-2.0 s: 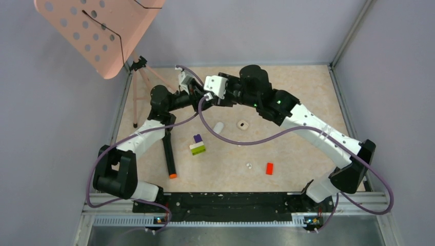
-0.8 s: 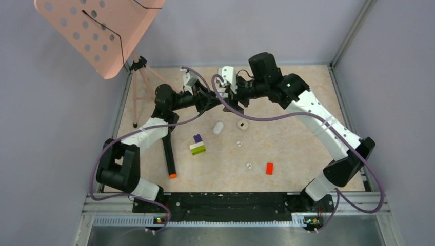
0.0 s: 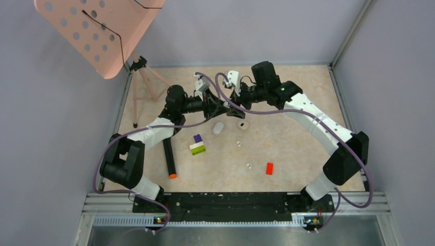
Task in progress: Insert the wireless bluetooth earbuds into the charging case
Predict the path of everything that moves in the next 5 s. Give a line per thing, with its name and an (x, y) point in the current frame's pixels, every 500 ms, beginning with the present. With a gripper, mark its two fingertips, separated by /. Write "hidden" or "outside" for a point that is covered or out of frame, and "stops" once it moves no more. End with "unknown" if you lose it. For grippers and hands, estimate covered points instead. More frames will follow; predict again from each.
small grey-white earbud case: (226, 105) (225, 104) (221, 114) (215, 119) (213, 119) (213, 119) (213, 119) hidden (213, 119) stops
robot's left gripper: (229, 106)/(230, 109) (227, 103)/(229, 105) (219, 117)/(221, 117) (211, 118)/(217, 117) (205, 120)/(214, 122) (209, 127)/(217, 132) (216, 135)/(224, 141) (219, 135)/(225, 141) (195, 117)/(206, 120) (185, 119)/(197, 118) (185, 117)/(197, 116)
robot's right gripper: (227, 114)/(230, 98) (232, 111)/(238, 94) (247, 124)/(259, 114) (244, 126)/(250, 116) (234, 121)/(240, 114) (245, 116)/(253, 111) (248, 115)/(257, 111) (247, 124)/(253, 119) (227, 132)/(232, 123) (223, 138)/(228, 128) (227, 137)/(229, 131)

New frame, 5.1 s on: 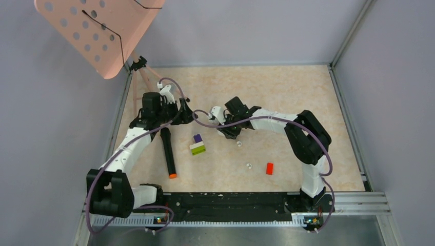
white oval charging case: (223, 133) hidden (229, 95) (229, 94) (229, 97) (230, 98) (230, 99) (230, 97) stops
robot's left gripper: (186, 117)/(197, 116) (206, 110)/(213, 115) (221, 96)/(225, 105) (229, 94)/(230, 97) (229, 96)/(230, 99) (229, 97)/(229, 100) (232, 98)/(232, 102) stops
robot's right gripper: (227, 137)/(229, 130) (234, 113)/(236, 105) (235, 101)/(236, 93) (232, 99)/(233, 91) (242, 98)/(247, 79) (237, 105)/(239, 94) (233, 103)/(234, 98) (234, 100)/(235, 96) (234, 99)/(234, 95) stops

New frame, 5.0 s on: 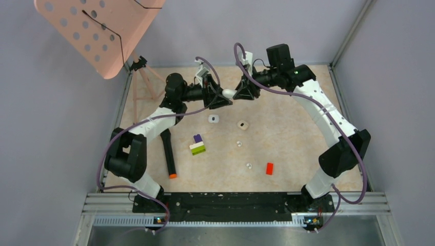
white oval charging case: (229, 94) (229, 94) (228, 94) (229, 93) (230, 91) (214, 90) (206, 93) (199, 90) stops
robot's left gripper: (232, 97)/(233, 102) (232, 97)/(233, 100) (232, 98)/(232, 102) (233, 99)/(233, 102) (231, 96)/(231, 100) (215, 96)/(217, 99) (207, 100)/(209, 101) (200, 97)/(203, 98) stops
robot's right gripper: (233, 97)/(234, 93) (233, 97)/(234, 93) (233, 96)/(236, 89) (235, 89)/(238, 83) (251, 81)/(256, 75) (252, 142)/(253, 138) (249, 157)/(251, 155) (248, 162)/(251, 161) stops

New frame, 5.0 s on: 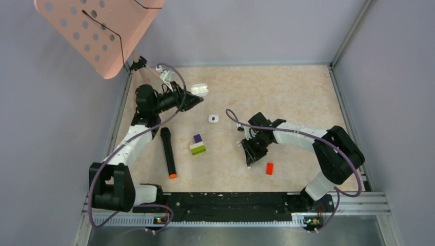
white oval charging case: (199, 90) (200, 91) (200, 92) (200, 93) (200, 93) (203, 98) (207, 105) (212, 111) (220, 112) stops
robot's left gripper: (201, 97)/(203, 98) (201, 98)/(203, 99) (201, 98)/(203, 100) (201, 100)/(203, 102) (201, 101)/(203, 102) (201, 101)/(203, 102) (202, 105)/(204, 107) (214, 117)/(214, 121) (223, 116)/(223, 120) (224, 113)/(225, 118) (225, 112)/(225, 116)
robot's right gripper: (248, 164)/(251, 162) (247, 165)/(250, 164) (247, 165)/(251, 163) (248, 163)/(251, 162) (250, 167)/(253, 166) (248, 168)/(251, 167) (245, 157)/(246, 157) (246, 114)/(246, 114) (235, 116)/(235, 115) (233, 112)/(233, 112) (235, 108)/(235, 108)

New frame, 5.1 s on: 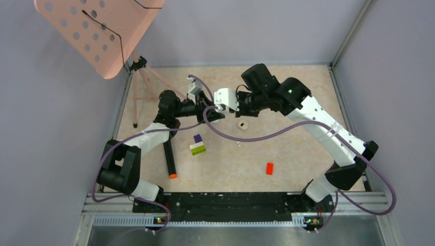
robot's right gripper: (238, 111)/(238, 110) (233, 108)/(233, 107) (232, 109)/(232, 108) (231, 110)/(231, 110) (231, 111)/(231, 110) (231, 109)/(231, 108) (231, 108)/(231, 107) (232, 109)/(232, 108) (232, 109)/(232, 108) (231, 110)/(232, 107) (232, 106)/(233, 101)

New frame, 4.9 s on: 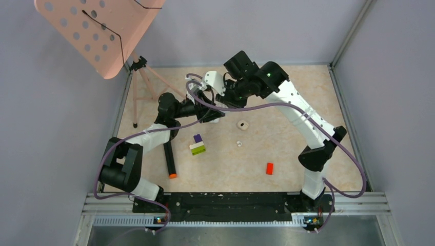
white oval charging case: (222, 106) (214, 100) (207, 97) (201, 98) (201, 101) stops
white earbud: hidden (215, 101) (210, 99) (205, 100) (204, 102) stops
robot's left gripper: (225, 110)/(225, 114) (216, 105)/(217, 108) (206, 101)/(208, 103) (202, 104)/(204, 105) (201, 106)/(202, 107) (199, 105)/(201, 106) (197, 104)/(199, 105) (196, 104)/(198, 105) (196, 104)/(198, 105) (195, 104)/(197, 105) (203, 107)/(205, 110)
robot's right gripper: (230, 107)/(231, 102) (254, 123)/(255, 120) (242, 140)/(243, 138) (245, 147)/(244, 145) (243, 145)/(241, 142) (243, 142)/(241, 140) (245, 145)/(242, 143) (243, 144)/(240, 141) (240, 143)/(237, 141) (237, 143)/(236, 143) (230, 109)/(230, 109)

